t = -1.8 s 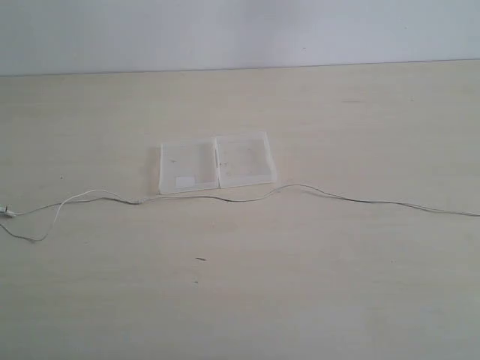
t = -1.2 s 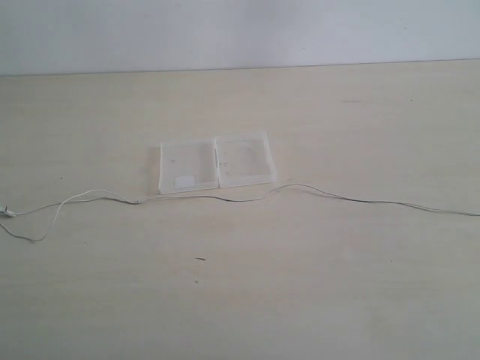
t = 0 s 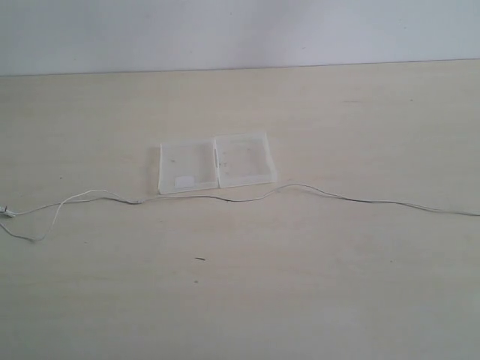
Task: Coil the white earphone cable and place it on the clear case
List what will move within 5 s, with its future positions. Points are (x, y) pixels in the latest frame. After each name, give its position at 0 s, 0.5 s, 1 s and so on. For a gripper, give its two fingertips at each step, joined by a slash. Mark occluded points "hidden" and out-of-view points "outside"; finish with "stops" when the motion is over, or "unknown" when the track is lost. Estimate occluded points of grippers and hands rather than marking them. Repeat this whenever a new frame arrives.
robot's right gripper: outside outside outside outside (376, 121)/(393, 103) (323, 161)/(329, 132) (301, 171)/(309, 144) (298, 192)/(304, 167) (295, 197)/(299, 172) (295, 201)/(298, 180) (282, 203)/(285, 182)

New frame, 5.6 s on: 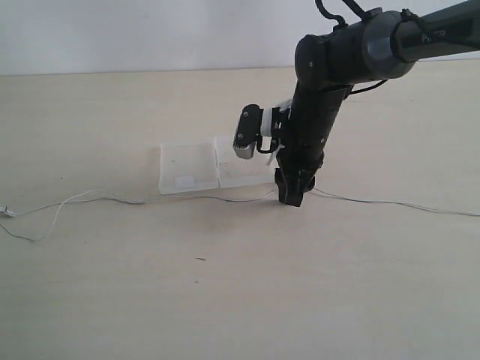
white earphone cable: (204, 196) (205, 197) (216, 162) (227, 156) (231, 144) (239, 136) (259, 140) (279, 145) (295, 146) (294, 138) (292, 144)
robot's right gripper: (286, 204)/(289, 182) (294, 197)/(295, 197) (309, 123)/(309, 122) (352, 46)/(353, 45) outside outside stops

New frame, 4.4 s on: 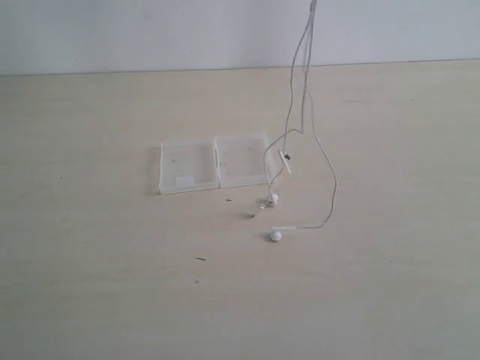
white earphone cable: (294, 137) (293, 144) (292, 143) (292, 143) (291, 144) (290, 144) (290, 144) (287, 146) (285, 147) (282, 146) (274, 136)
robot's left gripper: outside outside (96, 9)/(96, 9) (124, 9)/(124, 9) (102, 36)/(102, 36) (168, 23)/(168, 23) (231, 94)/(233, 100) (251, 99)/(262, 122) (276, 106)/(294, 131) (275, 74)/(299, 90) (295, 85)/(308, 95)

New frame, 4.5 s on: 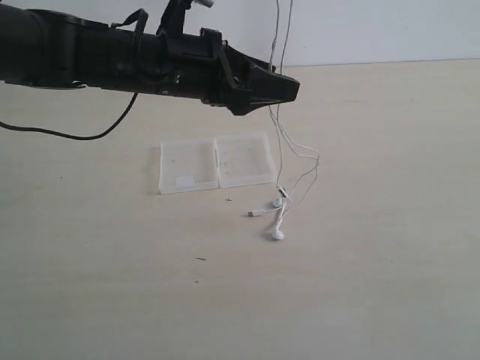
white earphone cable: (282, 146) (274, 136) (267, 127) (262, 117) (270, 102) (277, 87) (279, 116) (271, 117) (268, 112) (265, 108) (265, 105)
robot's left gripper: (275, 74)/(299, 90) (295, 85)/(308, 95) (286, 67)/(287, 67) (278, 54)/(278, 54) (271, 28)/(271, 29) outside (277, 3)/(277, 3) outside outside stops
robot's right gripper: outside outside outside outside (436, 60)/(437, 60) (437, 111)/(438, 111) (387, 146)/(388, 146) (346, 163)/(346, 163) (283, 149)/(283, 149) (263, 127)/(267, 124) (265, 116)/(296, 95)

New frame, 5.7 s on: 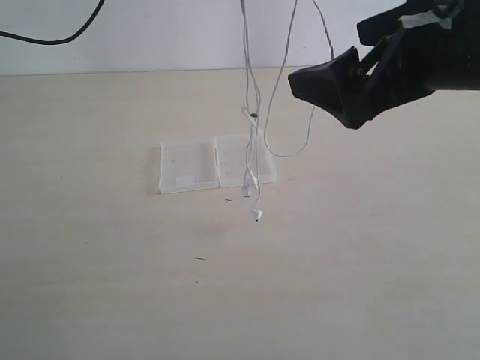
white earphone cable: (264, 106) (276, 94) (271, 82) (273, 82) (267, 78) (271, 78) (273, 69) (279, 72) (276, 66) (285, 69) (281, 71)
robot's right gripper: (290, 81)/(356, 34) (304, 84)/(376, 60) (292, 86)/(362, 54) (354, 44)/(439, 24) (377, 50)/(459, 52) (336, 73)/(413, 73) (312, 83)/(385, 66) (312, 83)/(384, 69) (302, 81)/(373, 51) (304, 107)/(369, 70) (300, 75)/(367, 36)

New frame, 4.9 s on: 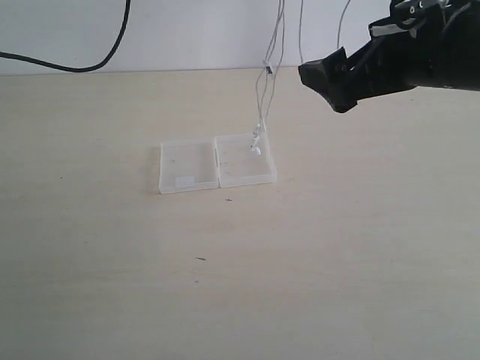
white earphone cable: (278, 70) (299, 78) (285, 81) (308, 85) (294, 77) (320, 84) (310, 82) (305, 81) (305, 84) (306, 77) (311, 88)
robot's right gripper: (301, 75)/(368, 36) (366, 35)/(452, 6) (337, 8)/(419, 0) outside/(371, 8) (280, 41)/(348, 28) (313, 38)/(388, 32) (329, 36)/(407, 34) (314, 43)/(390, 27) (307, 49)/(380, 30) (296, 67)/(365, 46) (287, 47)/(356, 31)

